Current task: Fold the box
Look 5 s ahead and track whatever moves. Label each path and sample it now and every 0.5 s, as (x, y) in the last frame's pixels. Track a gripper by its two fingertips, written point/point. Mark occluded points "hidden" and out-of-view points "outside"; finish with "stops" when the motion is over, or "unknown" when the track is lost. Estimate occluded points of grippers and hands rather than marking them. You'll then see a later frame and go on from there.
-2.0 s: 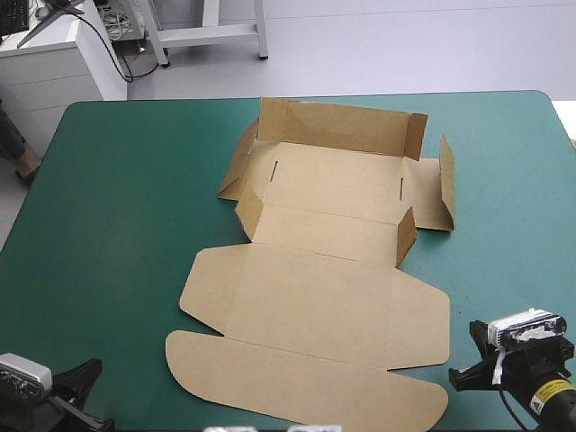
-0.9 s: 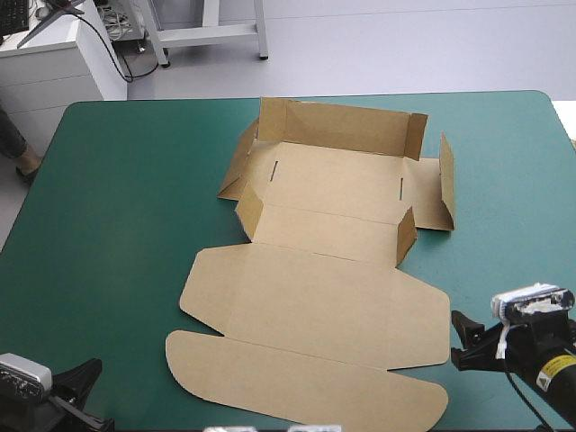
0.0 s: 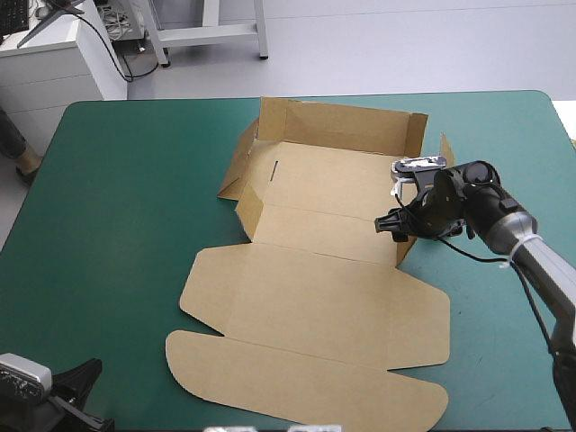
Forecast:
brown cardboard box: (324, 268) (324, 268) (332, 266) (320, 268) (296, 273) (272, 278) (290, 274) (305, 275) (291, 295) (274, 311) (274, 311)
right gripper: (399, 239)/(432, 231) (397, 244)/(416, 240) (401, 226)/(410, 224) (380, 215)/(385, 213) (342, 209)/(346, 206) (304, 203)/(308, 199) (322, 197)/(326, 193) (339, 198)/(342, 195) (317, 216)/(320, 212) (299, 220)/(305, 211) (316, 195)/(331, 175)

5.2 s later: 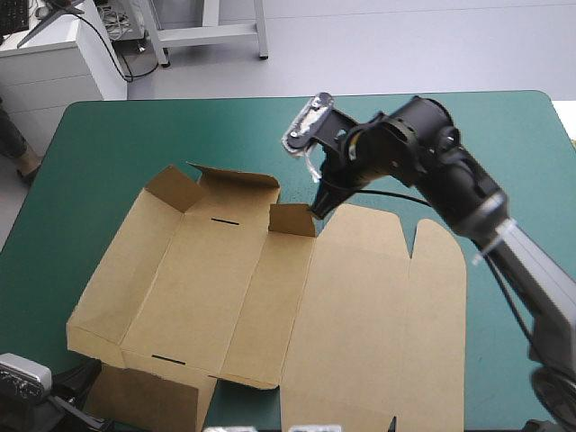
left gripper: (95, 360)/(100, 363) (95, 360)/(100, 363) (95, 360)/(100, 363) (87, 354)/(104, 360) (79, 346)/(109, 357) (75, 305)/(111, 314) (78, 251)/(115, 257) (80, 237)/(115, 243) (75, 244)/(108, 253) (71, 252)/(101, 264) (81, 269)/(106, 278)
right gripper: (322, 185)/(342, 160) (405, 252)/(436, 225) (427, 317)/(459, 300) (430, 331)/(452, 321) (432, 336)/(441, 330) (432, 337)/(436, 333) stops

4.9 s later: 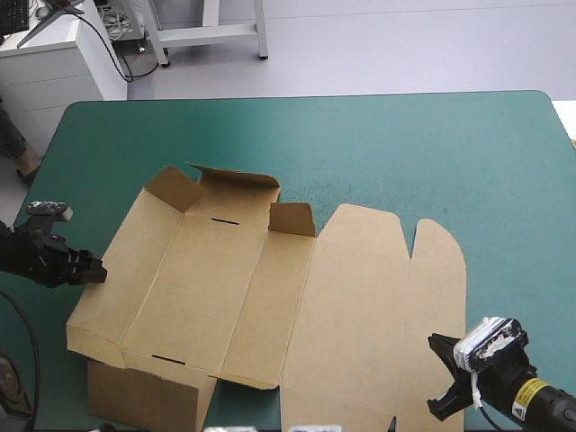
brown cardboard box: (274, 311) (274, 311) (274, 311) (276, 309) (285, 301) (310, 296) (334, 293) (299, 298) (299, 304) stops
left gripper: (79, 269)/(104, 278) (95, 273)/(119, 278) (117, 290)/(138, 299) (129, 286)/(135, 291) (149, 245)/(153, 248) (201, 215)/(203, 220) (251, 188)/(251, 193) (237, 197)/(237, 202) (248, 205)/(248, 210) (246, 206)/(246, 210) (245, 214)/(245, 219)
right gripper: (429, 339)/(434, 335) (429, 339)/(434, 335) (429, 339)/(434, 335) (429, 339)/(434, 335) (429, 339)/(434, 335) (429, 339)/(434, 335) (429, 339)/(434, 335) (429, 339)/(434, 335) (437, 325)/(442, 319) (459, 289)/(488, 280) (492, 252)/(537, 247)

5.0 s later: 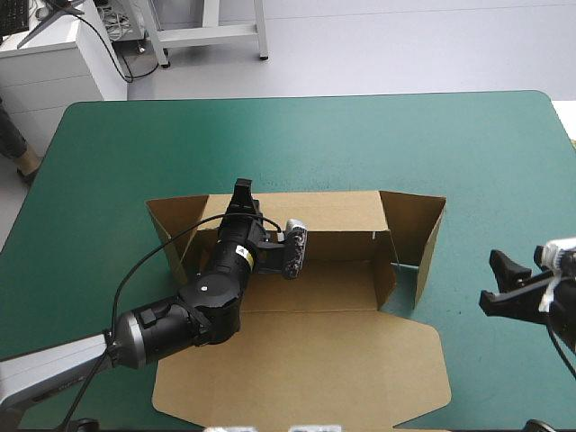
brown cardboard box: (299, 307) (299, 308) (299, 310) (299, 311) (300, 311) (299, 312) (298, 313) (296, 313) (296, 314) (295, 315) (292, 317)
left gripper: (245, 214)/(245, 219) (244, 217)/(244, 221) (244, 219)/(244, 224) (244, 222)/(244, 226) (246, 223)/(246, 228) (247, 223)/(247, 228) (248, 223)/(248, 228) (249, 223)/(249, 228) (250, 223)/(250, 228) (252, 223)/(252, 228) (272, 225)/(269, 237)
right gripper: (493, 253)/(538, 248) (465, 224)/(498, 220) (438, 195)/(457, 191) (417, 176)/(426, 172) (418, 187)/(425, 184) (407, 218)/(413, 214) (394, 252)/(399, 247) (382, 282)/(386, 277) (379, 279)/(388, 273) (376, 276)/(390, 269) (372, 274)/(384, 269)

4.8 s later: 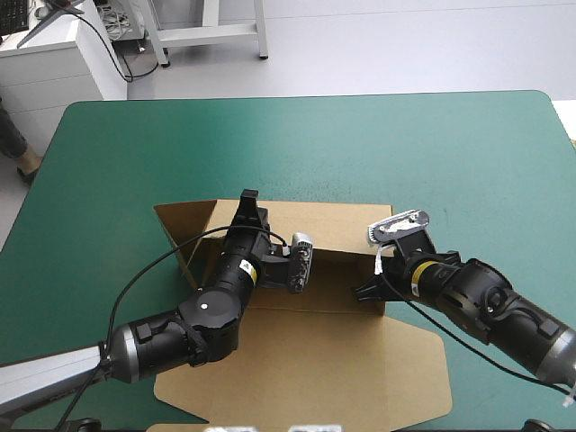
brown cardboard box: (293, 315) (290, 318) (296, 309) (315, 305) (333, 300) (338, 297) (338, 300) (337, 303) stops
left gripper: (251, 223)/(251, 228) (292, 227)/(286, 247) (286, 220)/(280, 246) (224, 176)/(247, 209) (165, 136)/(213, 173) (137, 173)/(164, 184) (115, 259)/(126, 263) (103, 299)/(109, 302) (93, 311)/(99, 313) (83, 322)/(89, 324) (82, 323)/(88, 325)
right gripper: (373, 274)/(389, 268) (371, 272)/(380, 269) (372, 251)/(381, 250) (392, 233)/(400, 231) (409, 215)/(417, 213) (399, 199)/(406, 197) (391, 197)/(398, 196) (390, 192)/(398, 190) (391, 180)/(400, 178) (391, 168)/(402, 166) (387, 194)/(409, 190)

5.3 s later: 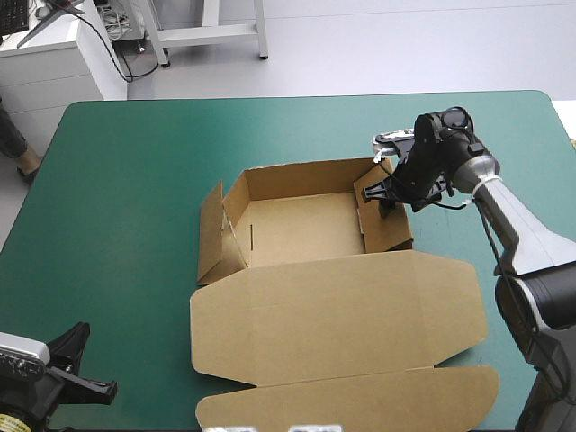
brown cardboard box: (336, 305) (335, 305) (347, 279) (359, 256) (362, 250) stops
left gripper: (82, 323)/(88, 325) (82, 323)/(88, 325) (82, 323)/(88, 325) (80, 322)/(91, 325) (68, 315)/(109, 323) (85, 278)/(125, 285) (83, 224)/(123, 228) (66, 199)/(91, 201) (87, 194)/(99, 197) (128, 189)/(133, 195) (169, 192)/(172, 198)
right gripper: (383, 215)/(415, 210) (389, 220)/(401, 217) (411, 193)/(420, 191) (432, 169)/(439, 168) (441, 165)/(448, 163) stops

